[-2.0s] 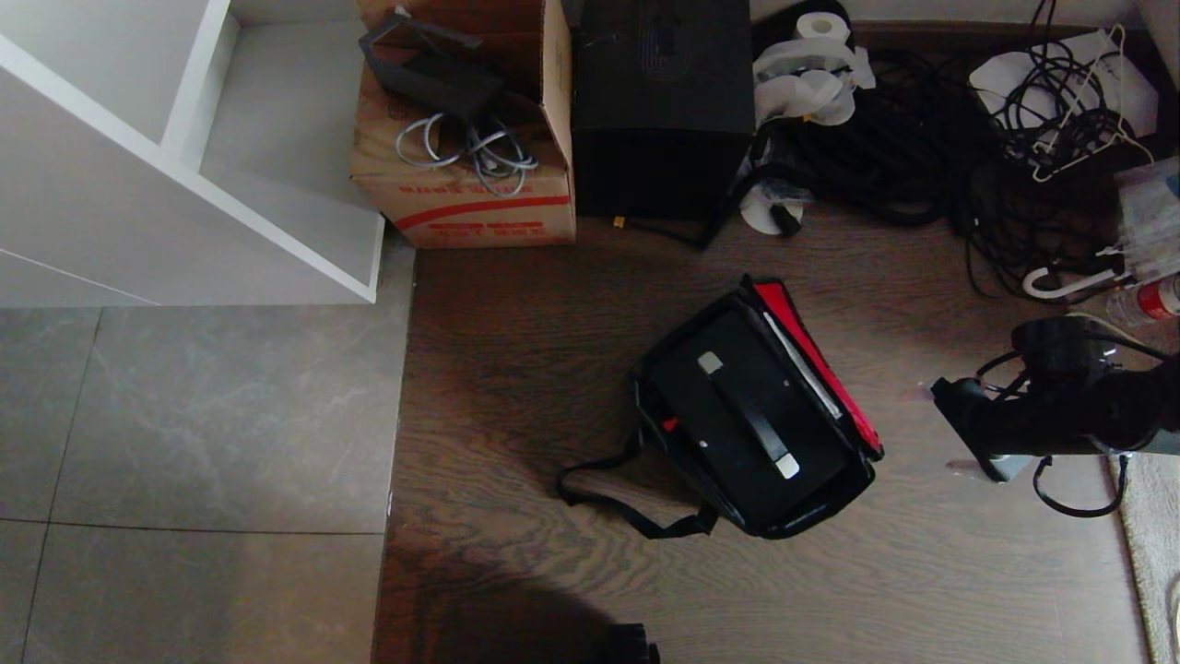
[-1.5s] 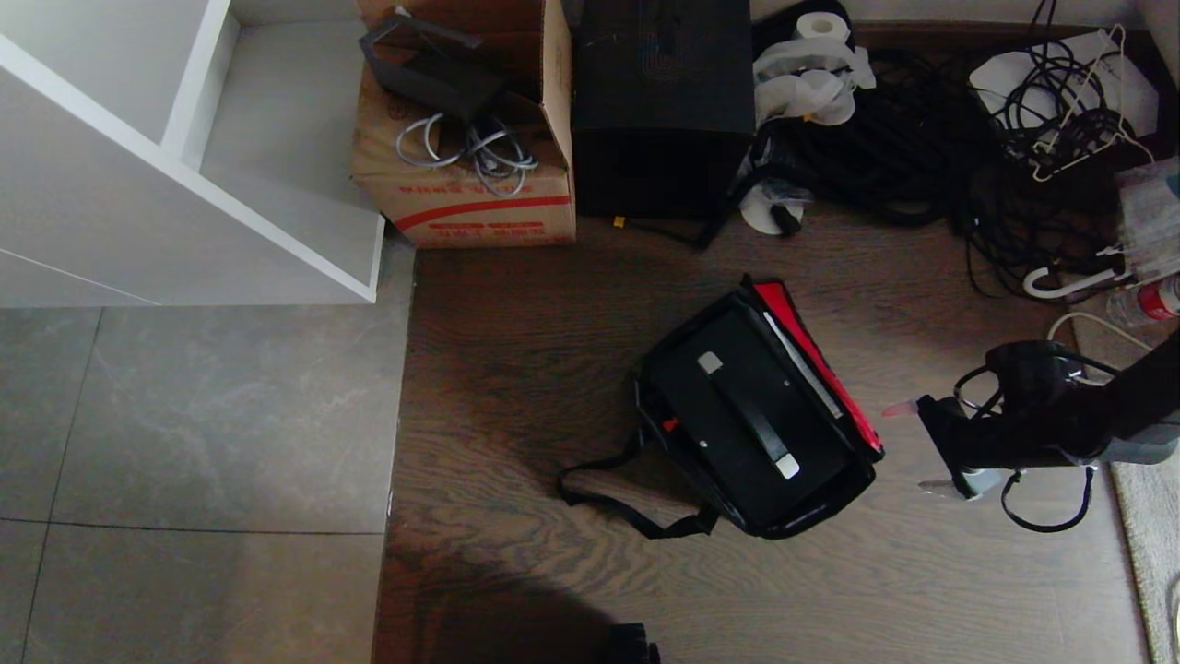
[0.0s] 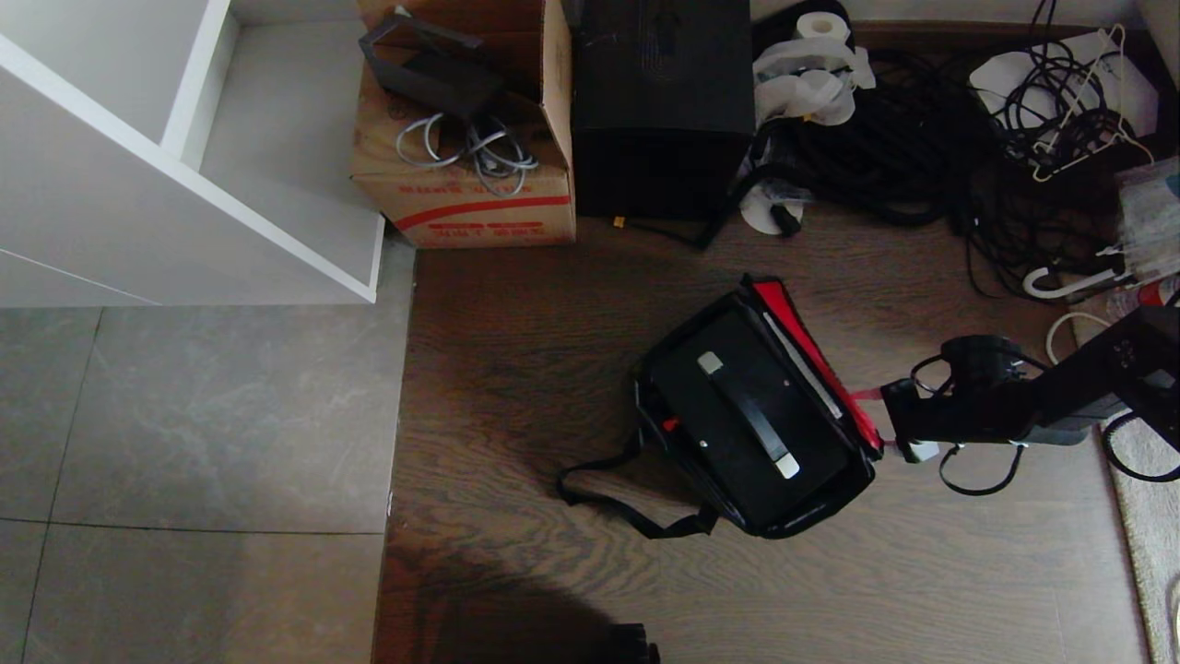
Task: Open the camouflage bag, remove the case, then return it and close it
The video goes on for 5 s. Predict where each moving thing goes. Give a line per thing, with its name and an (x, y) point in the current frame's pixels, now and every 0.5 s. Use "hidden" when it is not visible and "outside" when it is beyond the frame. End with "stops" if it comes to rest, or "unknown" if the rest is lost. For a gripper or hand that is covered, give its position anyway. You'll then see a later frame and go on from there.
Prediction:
camouflage bag with red lining: (756, 409) (759, 409) (773, 404) (782, 402) (781, 405) (777, 407) (786, 401) (797, 383) (756, 409) stops
robot's right gripper: (872, 418) (879, 402) (912, 425) (934, 442) (915, 447) (897, 441) (902, 455) (899, 510) (910, 517) (945, 389) (960, 417)

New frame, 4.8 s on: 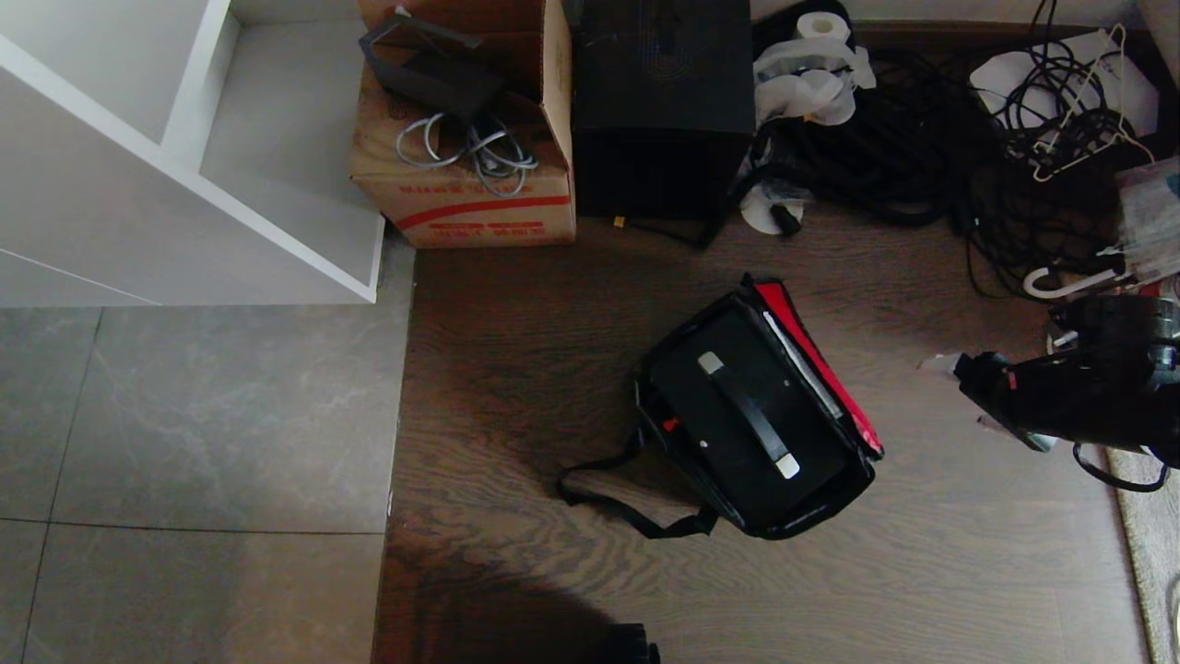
camouflage bag with red lining: (756, 409) (756, 409) (756, 409) (756, 409) (756, 409) (756, 409) (758, 409) (768, 404) (787, 395) (793, 392) (799, 387)
robot's right gripper: (966, 392) (940, 423) (917, 433) (891, 427) (878, 416) (873, 415) (873, 410) (913, 394) (950, 434) (954, 413) (929, 445)

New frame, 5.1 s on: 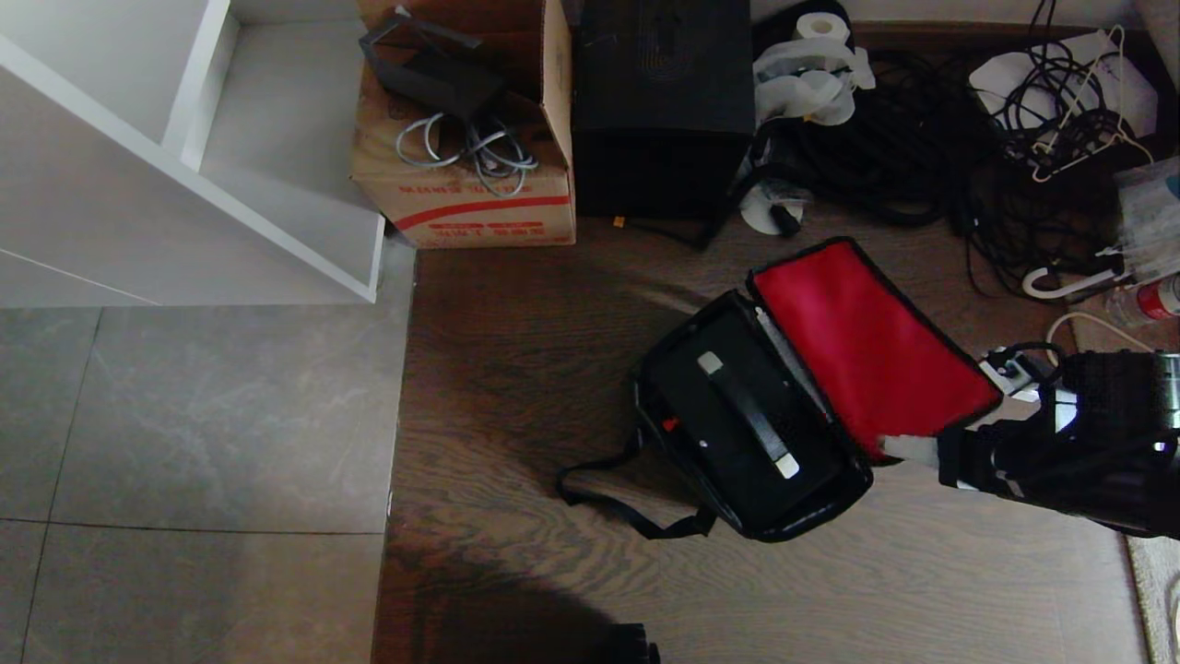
camouflage bag with red lining: (800, 386) (756, 409) stops
robot's right gripper: (917, 447) (896, 438) (949, 386) (998, 400) (971, 435) (937, 423) (903, 427) (874, 420) (869, 421) (873, 414) (914, 424)

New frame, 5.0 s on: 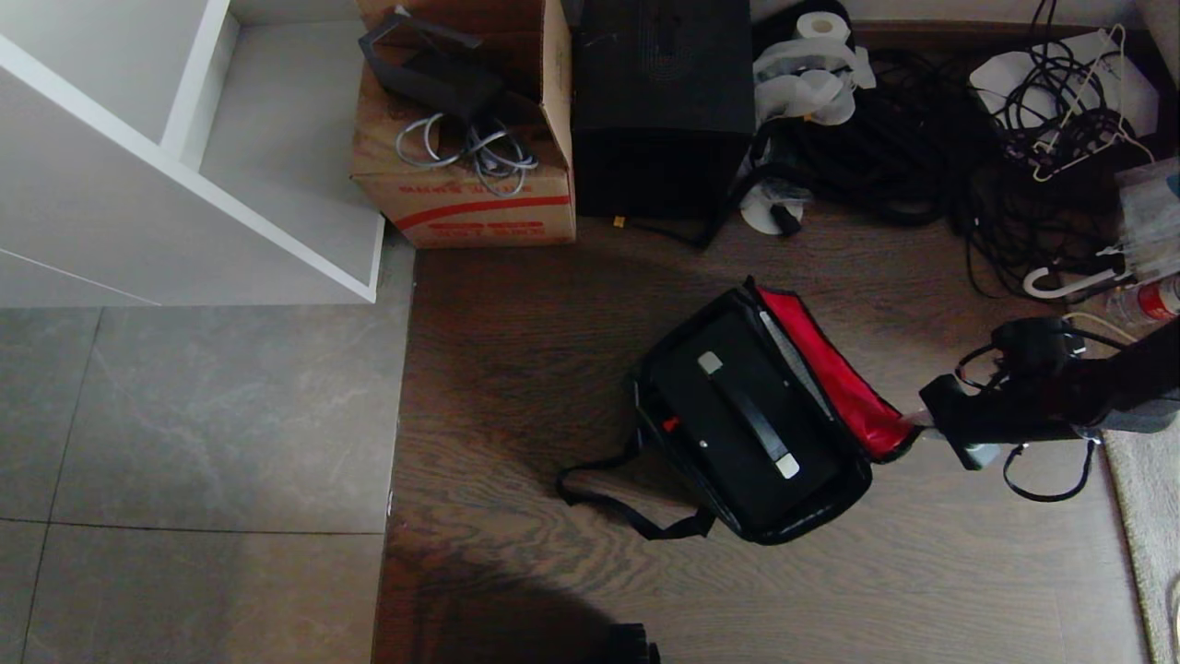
camouflage bag with red lining: (763, 411) (774, 415) (784, 416) (791, 410) (800, 397) (811, 390) (776, 406) (761, 413) stops
robot's right gripper: (914, 424) (948, 467) (948, 479) (931, 455) (902, 477) (882, 526) (868, 490) (986, 441) (982, 447) (921, 426) (884, 405)

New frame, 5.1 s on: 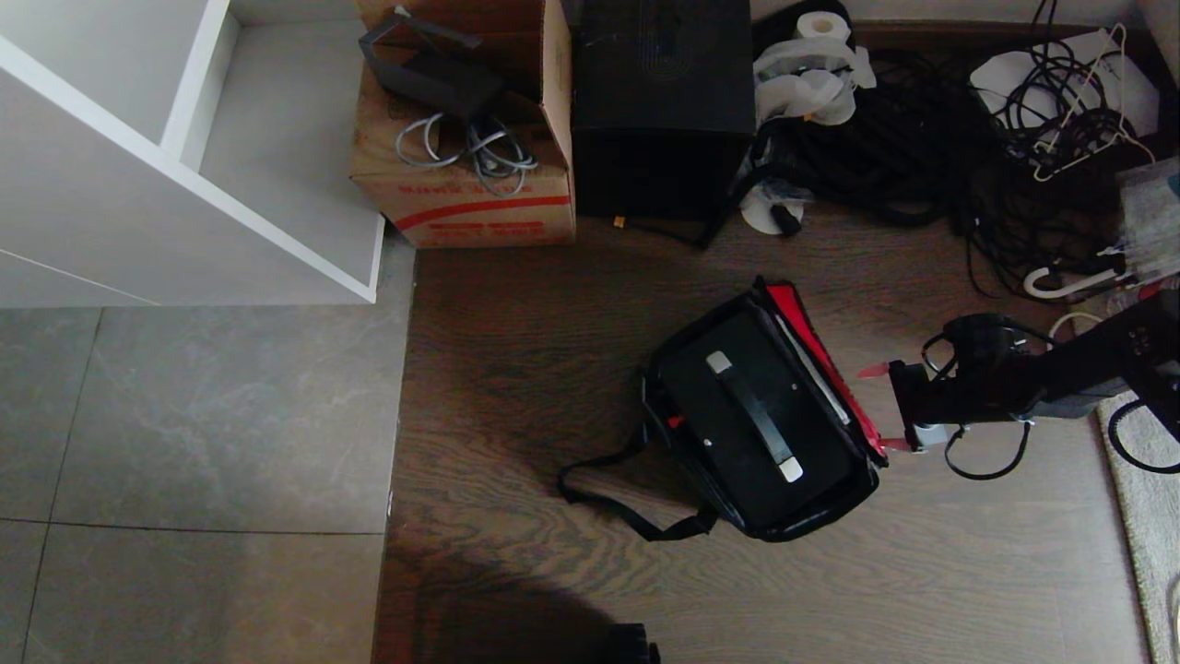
camouflage bag with red lining: (761, 413) (761, 413) (761, 413) (761, 413) (761, 413) (761, 413) (761, 412) (763, 413) (772, 417) (775, 418) (786, 411)
robot's right gripper: (882, 405) (893, 406) (896, 423) (882, 427) (879, 418) (876, 417) (877, 415) (893, 418) (943, 446) (958, 429) (943, 433)

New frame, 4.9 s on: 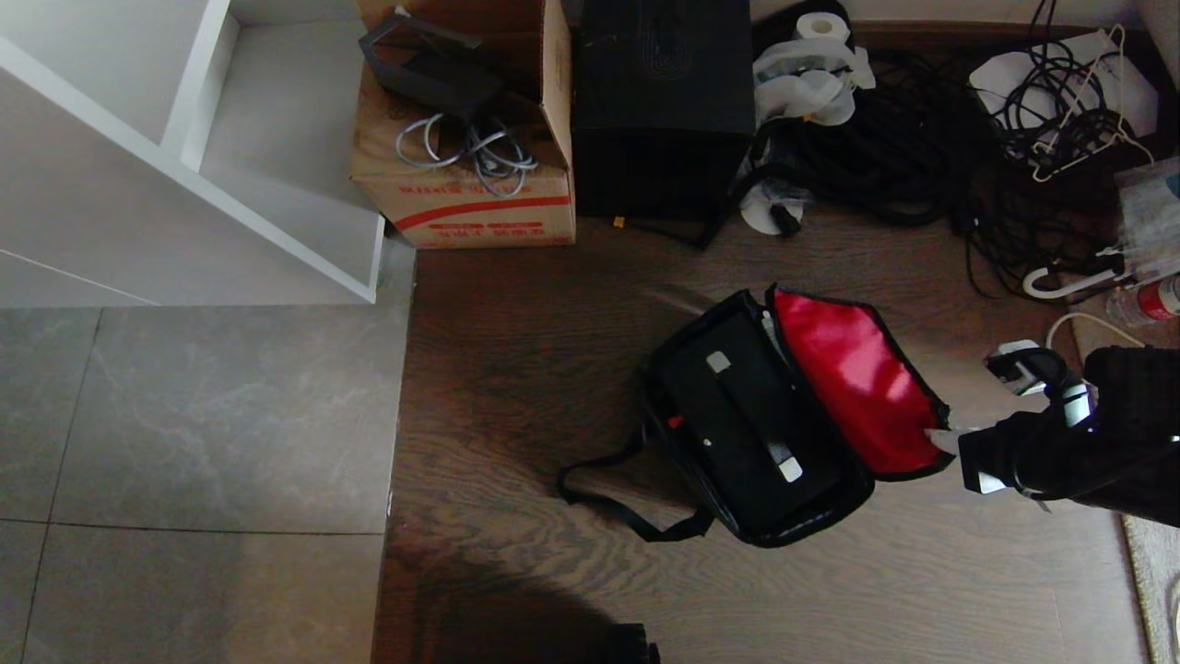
camouflage bag with red lining: (785, 411) (789, 408) (792, 396) (781, 391) (758, 413) stops
robot's right gripper: (946, 436) (914, 428) (891, 473) (850, 500) (839, 534) (891, 543) (1041, 596) outside outside outside outside

